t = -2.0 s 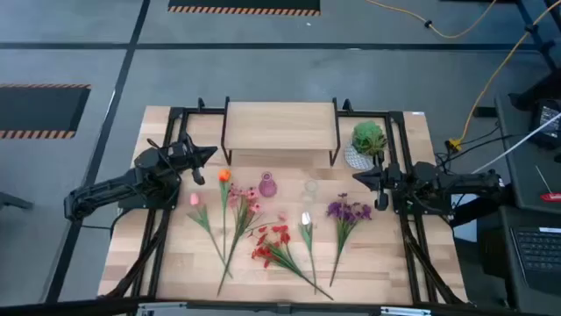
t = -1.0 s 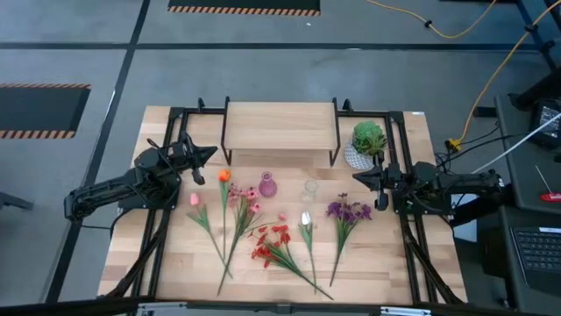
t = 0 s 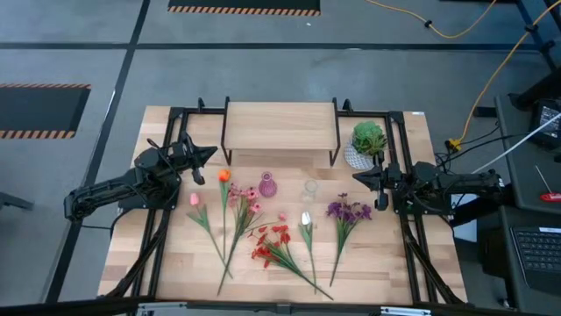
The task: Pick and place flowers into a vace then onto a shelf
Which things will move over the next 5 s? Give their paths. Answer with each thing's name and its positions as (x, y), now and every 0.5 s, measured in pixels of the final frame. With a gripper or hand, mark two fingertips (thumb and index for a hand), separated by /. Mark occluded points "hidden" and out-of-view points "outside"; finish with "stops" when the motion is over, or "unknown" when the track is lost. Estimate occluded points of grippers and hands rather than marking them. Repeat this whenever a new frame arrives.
robot's left gripper: (218, 148)/(218, 148) (218, 148)/(218, 148) (218, 148)/(218, 148) (218, 148)/(218, 148) (221, 162)/(221, 162) (220, 154)/(220, 155) (231, 153)/(231, 153) (235, 168)/(235, 168) (239, 181)/(239, 181) (236, 190)/(236, 190) (236, 192)/(236, 192)
robot's right gripper: (353, 176)/(353, 175) (353, 176)/(353, 175) (353, 176)/(353, 175) (353, 175)/(353, 174) (353, 175)/(353, 174) (355, 172)/(355, 172) (350, 167)/(350, 167) (350, 181)/(350, 181) (347, 186)/(347, 186) (344, 197)/(344, 197) (345, 222)/(345, 222)

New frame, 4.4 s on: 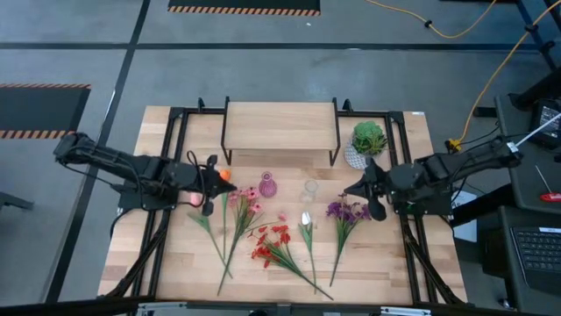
robot's right gripper: (345, 193)/(345, 193) (344, 216)/(344, 216) (353, 235)/(353, 235) (351, 235)/(352, 234) (350, 233)/(352, 232) (347, 239)/(358, 232) (341, 243)/(354, 241) (337, 240)/(349, 239) (338, 237)/(349, 237) (342, 238)/(347, 238) (347, 237)/(348, 237)

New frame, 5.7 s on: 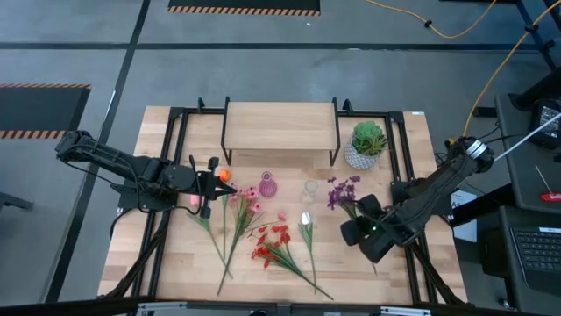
purple flower bunch: (349, 206) (348, 194) (342, 195) (337, 194) (342, 193) (346, 187) (348, 175) (343, 168) (333, 164) (318, 165) (312, 167)
human hand: outside outside (65, 187)/(12, 169) (176, 61)/(174, 73) outside outside outside outside outside outside outside
robot's left gripper: (237, 191)/(237, 191) (237, 191)/(237, 191) (237, 187)/(237, 187) (237, 187)/(237, 187) (241, 178)/(241, 178) stops
robot's right gripper: (354, 222)/(355, 222) (356, 210)/(356, 210) (354, 208)/(354, 207) (347, 204)/(347, 204) (343, 204)/(343, 203) (345, 197)/(345, 196) (339, 183)/(339, 183) (330, 175)/(330, 175) (320, 172)/(320, 171) (309, 172)/(309, 171) (310, 173)/(310, 172)

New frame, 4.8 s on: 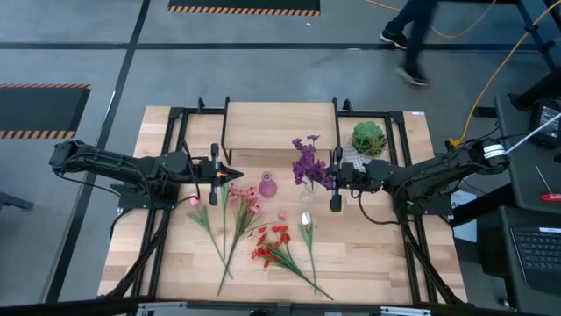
robot's left gripper: (244, 174)/(244, 174) (243, 174)/(243, 175) (243, 175)/(243, 175) (243, 175)/(243, 175) (243, 175)/(243, 175) (243, 175)/(243, 175) (243, 175)/(243, 175) (243, 175)/(243, 175) (243, 176)/(243, 176) (243, 177)/(243, 178) (239, 198)/(239, 198)
robot's right gripper: (307, 175)/(307, 174) (309, 175)/(310, 174) (305, 174)/(305, 174) (309, 179)/(309, 179) (307, 180)/(307, 179) (306, 181)/(307, 178) (304, 187)/(306, 177) (307, 186)/(309, 175) (313, 185)/(316, 174) (318, 198)/(319, 190) (320, 221)/(321, 219)

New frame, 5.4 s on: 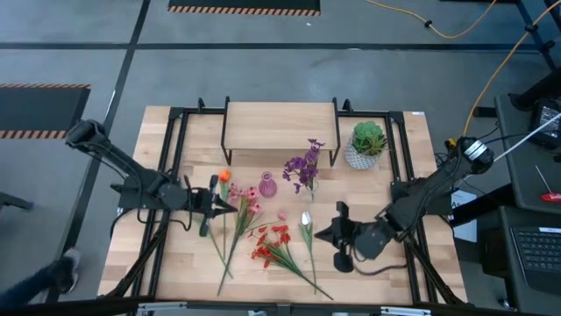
red flower bunch: (279, 252) (279, 252) (279, 252) (279, 252) (279, 252) (279, 252) (279, 250) (277, 249) (274, 252) (274, 251) (280, 240)
robot's right gripper: (315, 236)/(315, 236) (312, 251)/(312, 250) (308, 258)/(308, 257) (299, 274)/(301, 264) (293, 277)/(296, 263) (294, 275)/(298, 261) (294, 269)/(298, 256) (296, 266)/(298, 259) (296, 264)/(297, 263) (296, 262)/(296, 262) (304, 249)/(304, 249)

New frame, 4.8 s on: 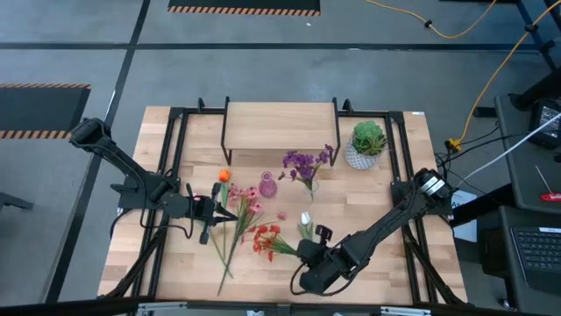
red flower bunch: (277, 244) (285, 235) (291, 233) (299, 221) (323, 220) (324, 190) (322, 182) (313, 177) (313, 178) (307, 179) (302, 180)
robot's left gripper: (239, 219)/(239, 219) (239, 219)/(239, 219) (239, 218)/(239, 218) (242, 208)/(242, 208) (246, 191)/(246, 191) stops
robot's right gripper: (302, 255)/(302, 254) (307, 246)/(307, 245) (309, 237)/(309, 236) (310, 222)/(310, 222) (318, 215)/(318, 215) (318, 186)/(318, 186) (318, 184)/(318, 184) (311, 180)/(311, 179) (312, 182)/(312, 181) (309, 183)/(309, 183) (308, 183)/(308, 182)

